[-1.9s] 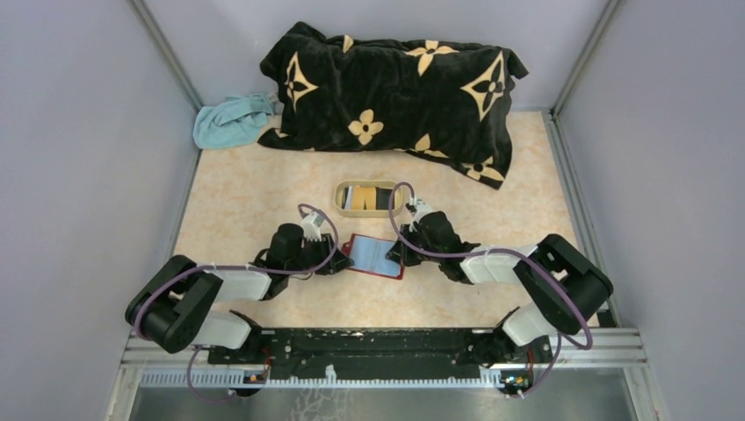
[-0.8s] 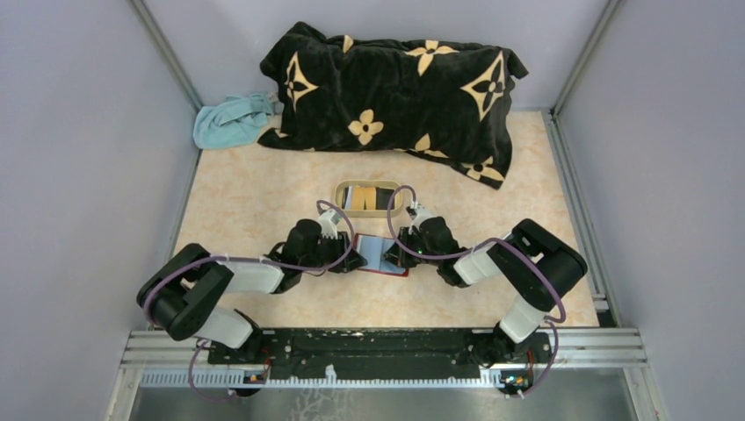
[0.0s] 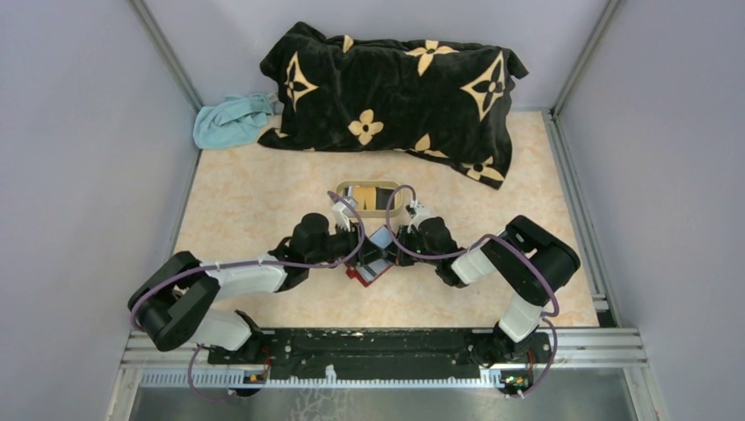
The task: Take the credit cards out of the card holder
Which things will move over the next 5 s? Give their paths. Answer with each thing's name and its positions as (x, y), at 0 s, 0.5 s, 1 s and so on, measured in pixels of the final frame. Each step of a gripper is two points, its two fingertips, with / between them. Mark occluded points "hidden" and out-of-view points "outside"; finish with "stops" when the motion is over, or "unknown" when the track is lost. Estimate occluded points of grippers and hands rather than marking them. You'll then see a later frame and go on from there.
robot's left gripper: (381, 251)/(386, 253) (376, 253)/(387, 257) (361, 271)/(374, 272) (351, 272)/(363, 273) (348, 278)/(361, 278) (351, 277)/(364, 277) (356, 272)/(369, 272) (364, 266)/(376, 267) (373, 261)/(385, 262) (380, 262)/(392, 263) (379, 264)/(379, 264)
robot's right gripper: (380, 254)/(380, 254) (384, 257)/(384, 257) (381, 262)/(381, 262) (376, 271)/(376, 271) (376, 271)/(376, 271) (376, 271)/(376, 271) (375, 271)/(375, 271) (374, 271)/(374, 271) (385, 276)/(385, 276) (398, 265)/(399, 265) (401, 272)/(407, 271)

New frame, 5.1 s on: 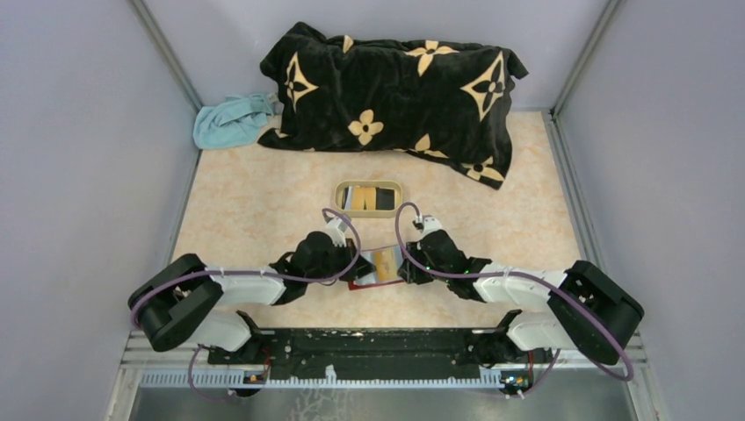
yellow credit card: (385, 264) (385, 264) (384, 264) (381, 263) (378, 263) (371, 259) (364, 254) (371, 254) (372, 245) (373, 214) (367, 186)
robot's left gripper: (375, 267)/(375, 267) (372, 266)/(385, 267) (373, 266)/(385, 267) (373, 265)/(383, 265) (372, 266)/(372, 266) (363, 260)/(363, 260) (351, 248)/(351, 248) (362, 255)/(362, 255) (363, 254)/(363, 254) (343, 244)/(353, 246) (336, 249)/(347, 249)
robot's right gripper: (399, 271)/(405, 270) (402, 271)/(402, 271) (397, 261)/(397, 261) (393, 265)/(393, 265) (390, 265)/(390, 265) (389, 266)/(389, 266) (390, 264)/(390, 264) (376, 260)/(385, 254) (379, 256)/(379, 256) (385, 207)/(385, 207) (372, 196)/(372, 196)

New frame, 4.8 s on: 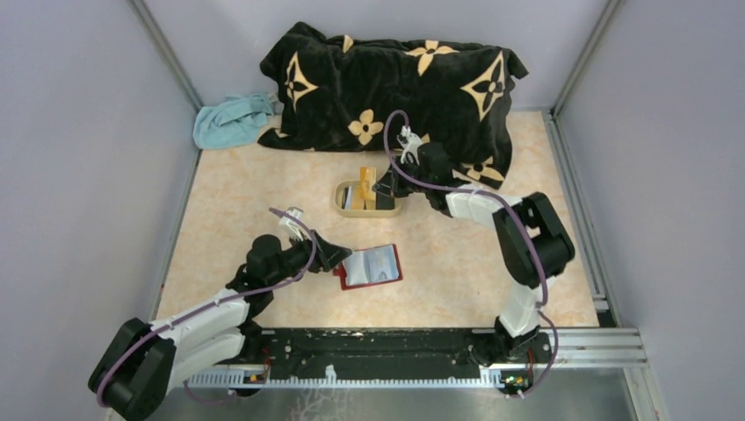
robot's left gripper: (338, 249)/(350, 250) (334, 252)/(346, 251) (336, 252)/(348, 252) (359, 254)/(359, 254) (370, 270)/(370, 270) stops
robot's right gripper: (373, 188)/(373, 188) (371, 201)/(371, 201) (371, 190)/(378, 190) (392, 219)/(392, 219) (391, 256)/(391, 256) (390, 261)/(390, 261) (383, 260)/(389, 258) (383, 259)/(389, 258) (382, 259)/(388, 257) (381, 263)/(383, 262) (373, 267)/(378, 265)

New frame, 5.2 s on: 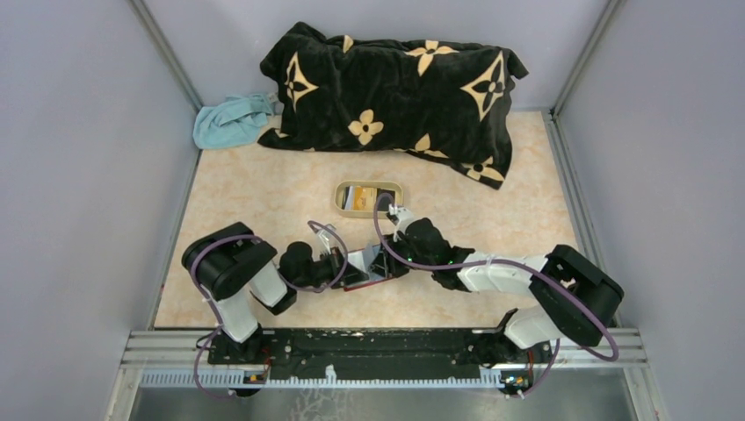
robot's left gripper: (368, 276)/(368, 276) (362, 277)/(362, 277) (358, 277)/(358, 277) (358, 277)/(358, 277) (358, 277)/(358, 277) (357, 277)/(357, 277) (356, 277)/(356, 277) (350, 272)/(350, 272) (344, 273)/(344, 273) (350, 272)/(350, 272) (352, 267)/(352, 267)
robot's right gripper: (369, 268)/(374, 266) (362, 272)/(367, 269) (356, 271)/(367, 266) (354, 275)/(367, 269) (346, 274)/(359, 267) (351, 274)/(364, 267) (356, 272)/(368, 266) (365, 269)/(370, 266) (370, 262)/(370, 262) stops

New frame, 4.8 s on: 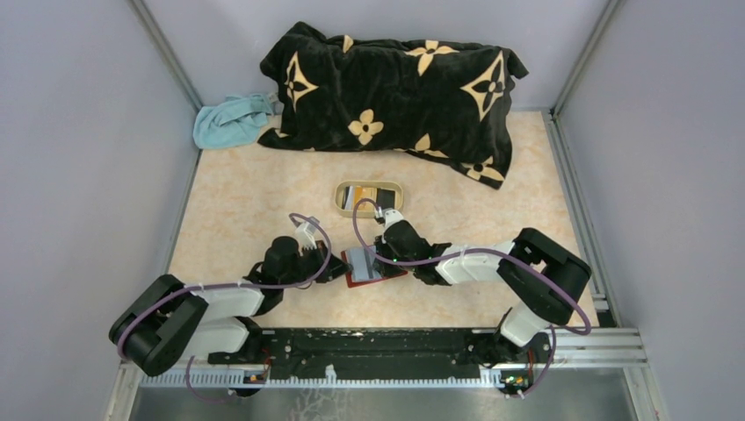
red card holder: (374, 264) (374, 264) (374, 264) (374, 264) (374, 264) (374, 264) (375, 263) (381, 262) (388, 260) (394, 258) (398, 255)
robot's left gripper: (352, 267)/(352, 267) (351, 269)/(351, 269) (348, 268)/(348, 268) (351, 270)/(351, 270) (353, 269)/(353, 269) (355, 268)/(355, 268) (359, 266)/(359, 266) (365, 263)/(365, 263) (371, 261)/(371, 261) stops
robot's right gripper: (373, 265)/(373, 265) (373, 265)/(373, 265) (373, 265)/(373, 265) (373, 265)/(373, 265) (372, 265)/(372, 265) (372, 264)/(372, 264) (373, 264)/(373, 264) (370, 260)/(379, 256) (369, 265)/(386, 258) (368, 269)/(385, 260) (378, 263)/(392, 257)

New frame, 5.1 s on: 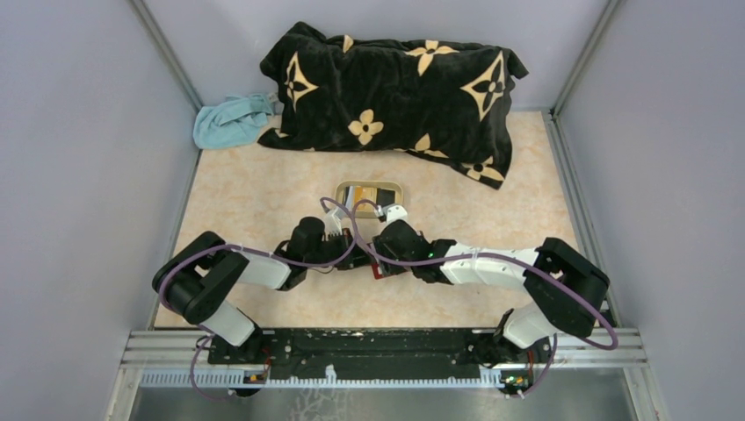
red card holder: (399, 255) (408, 247) (418, 240) (418, 241) (416, 247) (411, 255) stops
robot's left gripper: (375, 260)/(375, 260) (375, 259)/(375, 259) (375, 259)/(375, 259) (391, 247)/(395, 248) (399, 246)/(404, 246) (389, 257)/(394, 256) (386, 262)/(392, 261) (388, 262)/(394, 261) (391, 262)/(396, 261) (392, 259)/(397, 258) (400, 250)/(405, 249)
robot's right gripper: (381, 263)/(395, 257) (393, 255)/(397, 253) (405, 246)/(405, 246) (427, 238)/(428, 238) (412, 252)/(412, 252) stops

